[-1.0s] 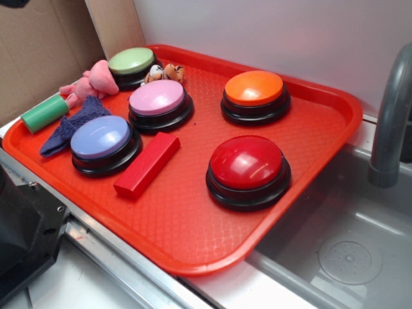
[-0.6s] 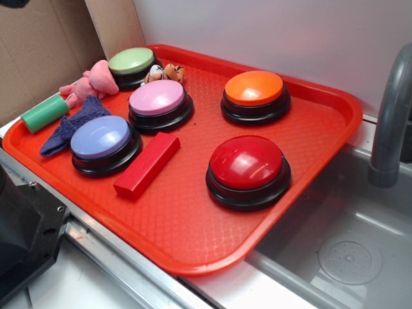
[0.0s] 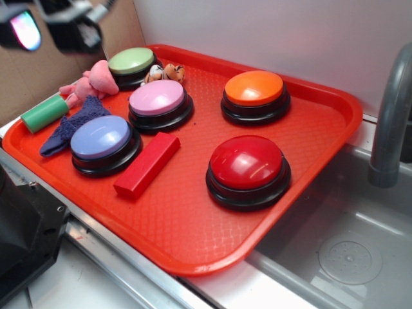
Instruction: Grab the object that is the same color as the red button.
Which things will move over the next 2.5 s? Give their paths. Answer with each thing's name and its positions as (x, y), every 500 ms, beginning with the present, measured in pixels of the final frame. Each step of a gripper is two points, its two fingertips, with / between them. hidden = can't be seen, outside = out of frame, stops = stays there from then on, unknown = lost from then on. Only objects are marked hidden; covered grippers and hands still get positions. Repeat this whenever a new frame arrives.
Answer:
robot's right gripper: (39, 49)/(87, 51) (70, 111)/(126, 107) (86, 149)/(139, 142) (105, 171)/(156, 165) (116, 188)/(165, 185) (125, 186)/(163, 185)

